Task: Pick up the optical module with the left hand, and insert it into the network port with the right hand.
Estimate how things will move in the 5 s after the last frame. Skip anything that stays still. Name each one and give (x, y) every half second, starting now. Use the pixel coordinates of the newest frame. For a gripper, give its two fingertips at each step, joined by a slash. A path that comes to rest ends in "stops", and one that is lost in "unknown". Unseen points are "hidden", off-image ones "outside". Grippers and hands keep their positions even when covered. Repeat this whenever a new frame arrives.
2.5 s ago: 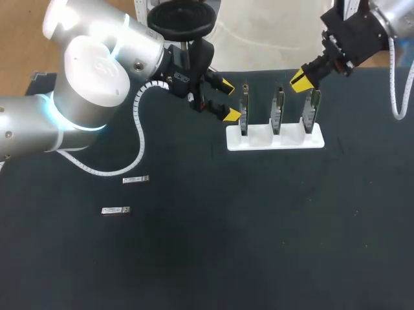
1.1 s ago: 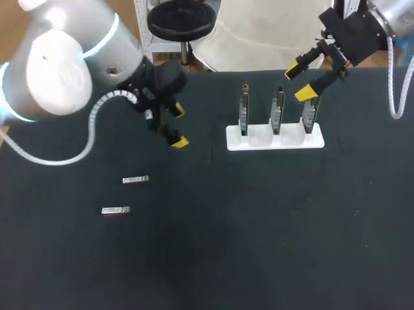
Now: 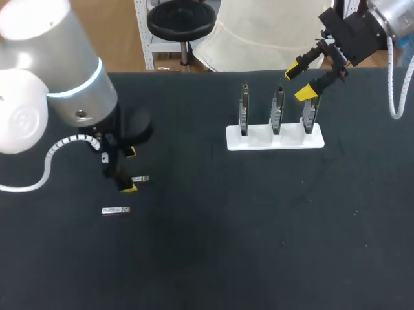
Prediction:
silver optical module: (136, 180) (136, 180) (136, 180) (136, 180) (136, 180) (136, 181) (152, 131) (167, 80) (194, 48) (236, 41) (271, 38)
robot's left gripper: (132, 156)/(133, 188) (130, 163)/(129, 195) (134, 166)/(132, 197) (133, 168)/(131, 199) (131, 171)/(130, 201) (132, 181)/(131, 189) (139, 174)/(139, 178) (149, 95)/(152, 98) (191, 39)/(193, 42) (240, 33)/(243, 36) (273, 42)/(274, 46)

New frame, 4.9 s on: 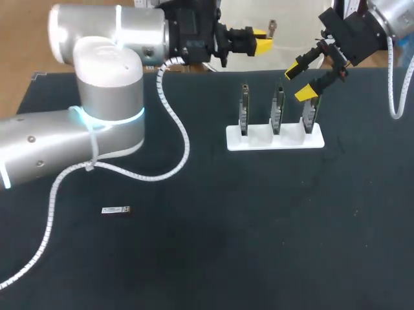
silver optical module: (270, 36) (278, 46) (283, 58) (284, 68) stops
robot's left gripper: (269, 40)/(270, 43) (280, 49)/(281, 53) (283, 60)/(284, 64) (284, 71)/(284, 74) (283, 69)/(284, 73) (284, 69)/(285, 72) (286, 70)/(287, 74) stops

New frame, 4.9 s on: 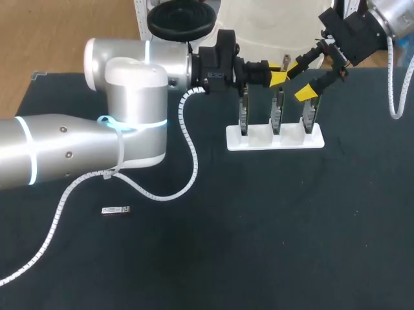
robot's right gripper: (297, 97)/(288, 77) (297, 97)/(288, 77) (297, 97)/(288, 77) (297, 97)/(288, 77) (297, 89)/(288, 68) (301, 77)/(291, 54) (296, 74)/(285, 51) (293, 74)/(282, 51) (291, 74)/(281, 51) (289, 72)/(280, 50) (286, 65)/(283, 58)

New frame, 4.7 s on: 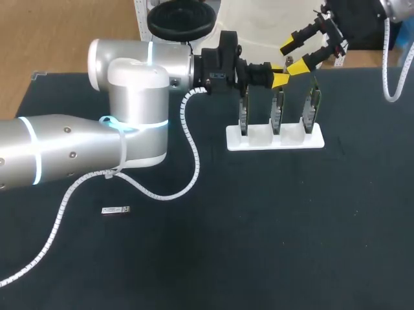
robot's left gripper: (286, 74)/(287, 77) (285, 74)/(286, 77) (284, 68)/(289, 82) (281, 63)/(289, 86) (274, 62)/(281, 89) (268, 72)/(276, 98) (269, 77)/(277, 103) (269, 78)/(277, 104) stops
robot's right gripper: (288, 70)/(281, 52) (285, 65)/(283, 61) stops

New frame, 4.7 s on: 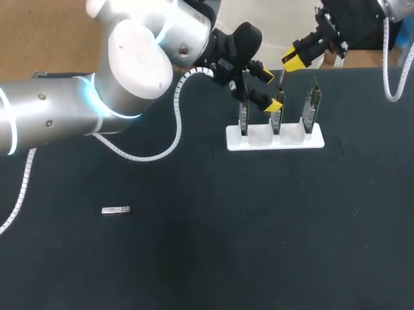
silver optical module: (283, 71) (283, 72) (282, 73) (281, 75) (280, 77) (280, 80) stops
robot's right gripper: (285, 67)/(283, 63) (285, 67)/(283, 63) (285, 69)/(283, 65) (281, 70)/(280, 66) (282, 73)/(281, 69) (281, 75)/(280, 71) (282, 77)/(280, 74) (284, 82)/(280, 67) (289, 77)/(282, 52) (284, 66)/(280, 52) (280, 64)/(280, 64)

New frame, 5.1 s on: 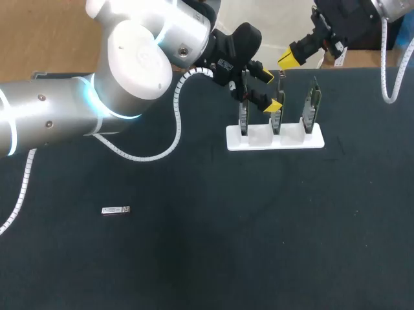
silver optical module: (280, 83) (281, 84) (280, 89) (280, 92) (280, 93) stops
robot's right gripper: (280, 65)/(280, 64) (281, 67)/(281, 67) (280, 73)/(280, 73) (280, 78)/(280, 77) (278, 81)/(277, 81) (277, 82)/(277, 82) (297, 67)/(297, 67) (330, 74)/(330, 74) (337, 77)/(337, 77) (336, 80)/(334, 78) (342, 88)/(330, 71)

